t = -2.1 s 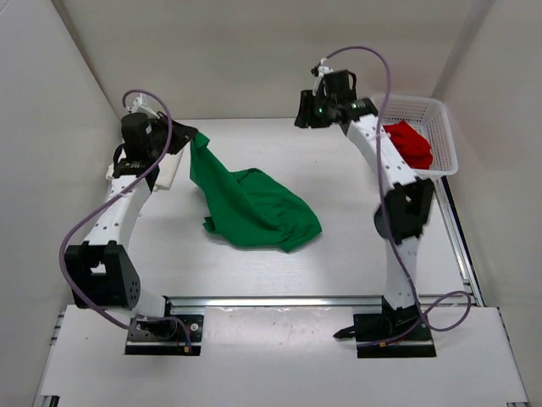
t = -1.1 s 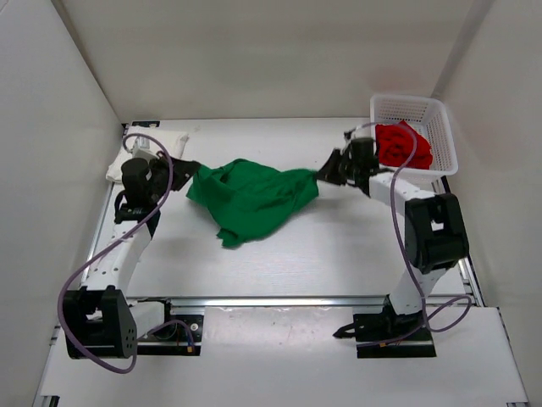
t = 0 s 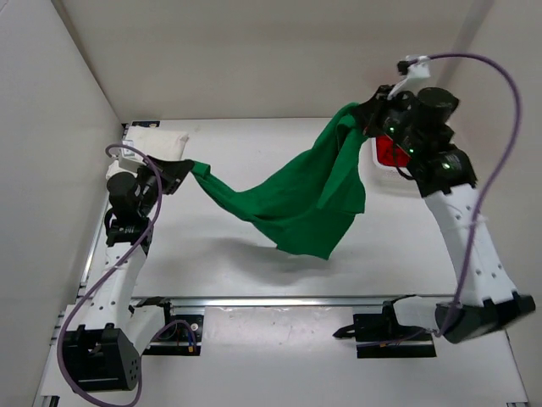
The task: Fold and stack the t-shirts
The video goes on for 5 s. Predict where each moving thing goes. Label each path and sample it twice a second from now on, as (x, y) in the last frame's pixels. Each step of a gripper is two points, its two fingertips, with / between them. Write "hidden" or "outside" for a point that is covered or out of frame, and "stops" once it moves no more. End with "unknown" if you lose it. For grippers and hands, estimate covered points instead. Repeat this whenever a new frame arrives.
green t-shirt: (301, 193) (287, 184) (286, 184) (286, 185) (286, 185) (286, 185) (288, 188) (291, 192) (294, 196) stops
robot's left gripper: (191, 161)/(191, 161) (193, 189)/(193, 189) (201, 207)/(201, 207) (207, 212)/(207, 212) (207, 213)/(207, 213) (206, 213)/(206, 213) (180, 212)/(195, 199) (181, 217)/(186, 214) (180, 230)/(193, 225) (182, 231)/(193, 227) (184, 235)/(194, 231)
robot's right gripper: (348, 110)/(350, 110) (312, 126)/(320, 128) (321, 207)/(329, 208) (322, 228)/(328, 231) (320, 226)/(323, 229) (321, 225)/(323, 227) (335, 226)/(336, 226) (339, 236)/(341, 236) (334, 237)/(335, 237) stops

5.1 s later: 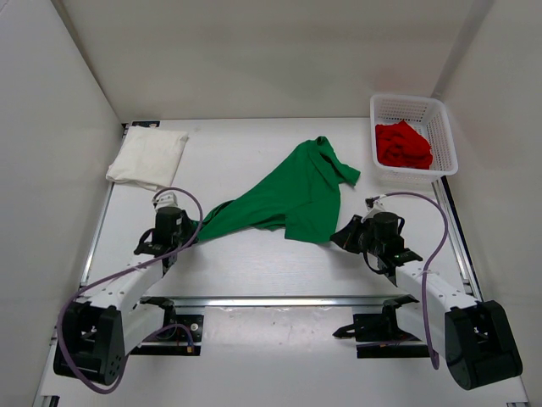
green t-shirt: (294, 196) (294, 196) (292, 194) (296, 161) (281, 185) (272, 151) (286, 96) (280, 162) (265, 191) (268, 197) (265, 191)
robot's left gripper: (184, 236)/(193, 232) (190, 224)/(196, 222) (193, 193)/(193, 193) (134, 88)/(134, 88) (143, 109)/(143, 109) (184, 111)/(184, 111) (147, 46)/(147, 46) (165, 179)/(165, 179) (169, 218)/(169, 218) (173, 223)/(173, 223) (172, 208)/(172, 208)
robot's right gripper: (331, 237)/(332, 237) (329, 236)/(330, 237) (329, 226)/(330, 227) (378, 84)/(381, 84) (366, 61)/(369, 61) (362, 69)/(364, 69) outside (357, 197)/(359, 197) (348, 246)/(349, 247) (347, 256)/(349, 257) (349, 213)/(350, 213)

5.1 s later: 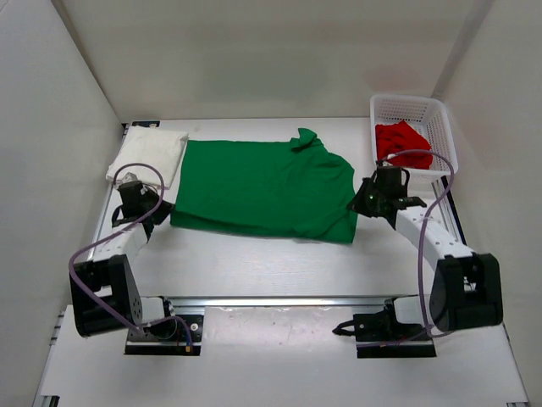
green t-shirt: (264, 189) (263, 185) (264, 182) (264, 181) (264, 181) (264, 181) (264, 181) (264, 181) (264, 181) (268, 208) (269, 216)
robot's left gripper: (172, 205)/(172, 205) (177, 195)/(177, 195) (172, 196)/(176, 192) (172, 212)/(179, 204) (179, 225)/(183, 219) (182, 220)/(183, 220) (179, 217)/(179, 217) (177, 211)/(178, 209) (224, 193)/(225, 193) (211, 232)/(212, 231) (209, 217)/(216, 213)
robot's right gripper: (349, 206)/(350, 206) (349, 188)/(350, 188) (344, 171)/(346, 172) (349, 199)/(351, 200) (351, 215)/(359, 219) (352, 210)/(353, 210) (359, 206)/(360, 207) (355, 191)/(357, 192) (329, 201)/(331, 201) (335, 237)/(336, 238) (326, 234)/(332, 236)

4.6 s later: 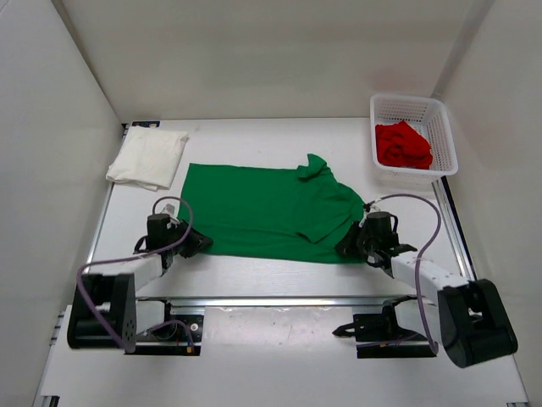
robot's left gripper: (209, 241)/(211, 240) (210, 219)/(227, 211) (231, 222)/(236, 220) (234, 230)/(240, 229) (235, 244)/(241, 243) (230, 200)/(237, 197) (223, 190)/(229, 186) (219, 178)/(225, 174) (194, 161)/(201, 157) (185, 164)/(191, 161) (191, 161)/(199, 158)
robot's right gripper: (336, 247)/(337, 247) (317, 241)/(323, 242) (313, 240)/(318, 241) (291, 194)/(294, 194) (322, 239)/(326, 240) (324, 153)/(329, 154) (303, 156)/(312, 154) (314, 157)/(319, 156) (318, 149)/(319, 149) (322, 133)/(324, 133) (316, 137)/(318, 137)

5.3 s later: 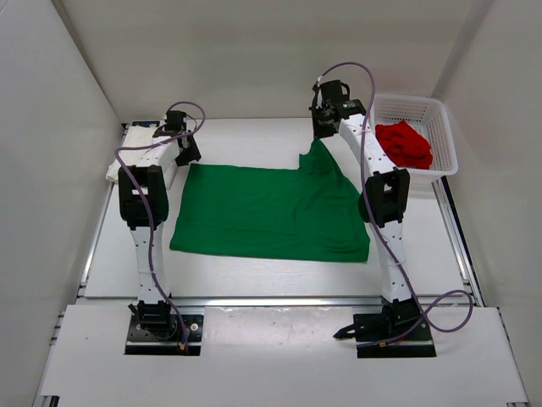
green t-shirt: (271, 211) (271, 211) (272, 212) (270, 217) (268, 222) (271, 228) stops
robot's left gripper: (189, 164)/(197, 160) (192, 165)/(197, 163) (195, 166)/(195, 166) (193, 165)/(193, 165) (182, 170)/(182, 170) (180, 195)/(180, 195) (173, 194)/(180, 190) (234, 209)/(241, 208) (240, 213)/(248, 212) stops
robot's right gripper: (315, 138)/(316, 137) (314, 138)/(315, 138) (319, 141)/(321, 141) (347, 184)/(348, 184) (350, 194)/(352, 195) (355, 240)/(357, 241) (360, 244)/(367, 246) (314, 248)/(315, 247) (317, 236)/(321, 236) stops

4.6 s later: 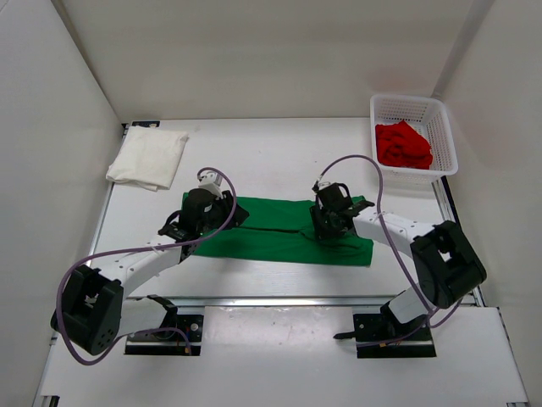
robot's left gripper: (241, 214)/(248, 213) (241, 212)/(247, 211) (241, 212)/(247, 211) (242, 213)/(248, 213) (246, 207)/(252, 207) (297, 245)/(304, 246) (307, 245)/(317, 246) (314, 245)/(314, 245) (303, 250)/(305, 250) (270, 230)/(284, 230) (261, 234)/(267, 234)
robot's right gripper: (317, 236)/(325, 234) (314, 239)/(323, 237) (317, 237)/(319, 236) (316, 240)/(318, 239) (321, 225)/(324, 225) (350, 205)/(358, 209) (357, 205)/(358, 206) (353, 204)/(359, 208) (344, 237)/(350, 240) (343, 225)/(344, 226) (298, 244)/(300, 243)

